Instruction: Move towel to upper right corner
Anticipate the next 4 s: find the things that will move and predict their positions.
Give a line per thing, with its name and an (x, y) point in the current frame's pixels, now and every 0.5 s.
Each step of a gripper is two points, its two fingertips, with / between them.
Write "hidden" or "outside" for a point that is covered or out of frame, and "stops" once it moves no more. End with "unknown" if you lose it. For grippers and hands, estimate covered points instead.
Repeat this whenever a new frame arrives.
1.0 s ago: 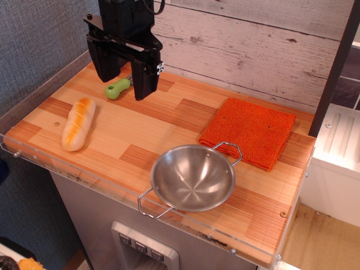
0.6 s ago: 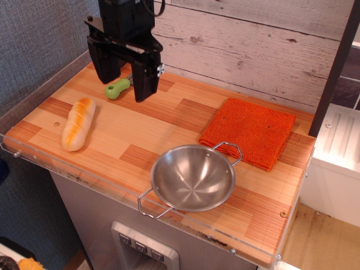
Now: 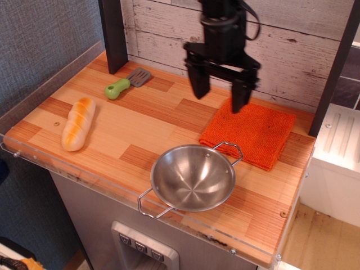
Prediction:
orange towel: (248, 133) (248, 133) (249, 133) (244, 129) (195, 108) (174, 102) (155, 100) stops
black robot gripper: (201, 97)/(237, 111) (217, 116)/(253, 129) (220, 124)/(253, 141) (214, 121)/(246, 138) (169, 100)/(197, 115) (149, 93)/(176, 107) (132, 91)/(159, 102) (133, 63)/(160, 75) (127, 55)/(157, 68)

